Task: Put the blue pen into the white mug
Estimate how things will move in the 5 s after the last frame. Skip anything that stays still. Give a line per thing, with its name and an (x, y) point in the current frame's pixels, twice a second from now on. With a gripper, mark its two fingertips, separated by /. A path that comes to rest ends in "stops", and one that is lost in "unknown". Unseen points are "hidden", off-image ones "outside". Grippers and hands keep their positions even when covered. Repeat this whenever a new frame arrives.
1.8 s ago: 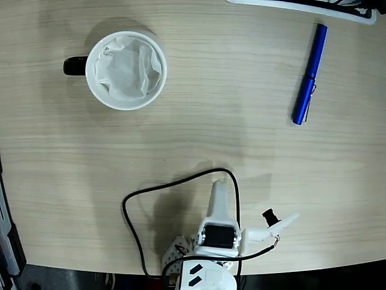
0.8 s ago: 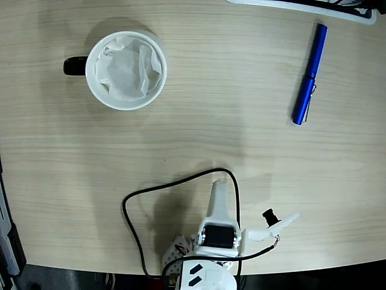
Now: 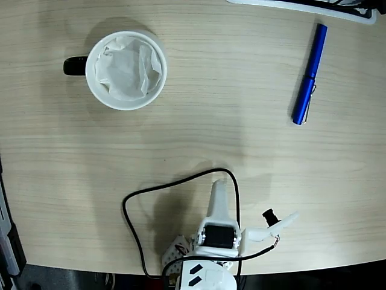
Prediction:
white robot gripper: (220, 182)/(218, 183) (228, 189)/(227, 190) (268, 181)/(267, 183) (309, 165)/(310, 167) (319, 133)/(322, 136) (306, 110)/(312, 115) (289, 100)/(303, 113) (286, 97)/(304, 115) (288, 97)/(307, 115) (290, 95)/(307, 113) (290, 97)/(305, 112)

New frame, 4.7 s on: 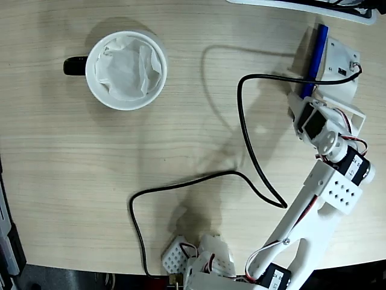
blue pen: (311, 74) (307, 79) (303, 84) (299, 89) (289, 99) (263, 119) (227, 140) (185, 147) (142, 148) (103, 147) (96, 130)
white robot gripper: (291, 94)/(306, 112) (289, 99)/(304, 112) (287, 103)/(301, 113) (285, 108)/(298, 115) (277, 119)/(289, 124) (253, 140)/(263, 144) (210, 163)/(218, 167) (158, 167)/(165, 174) (106, 165)/(112, 173) (60, 160)/(65, 170) (61, 138)/(62, 151)

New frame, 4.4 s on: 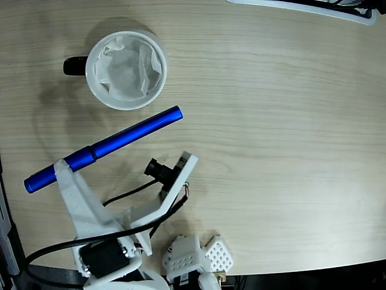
blue pen: (104, 149) (97, 132) (90, 116) (88, 97) (104, 72) (118, 52) stops
white robot gripper: (60, 163)/(65, 172) (61, 141)/(62, 153) (62, 119)/(60, 135) (69, 106)/(64, 123) (102, 131)/(99, 140) (135, 151)/(133, 155) (166, 159)/(164, 162) (197, 167)/(196, 169) (215, 174)/(214, 175) (215, 178)/(214, 179) (215, 178)/(214, 179)

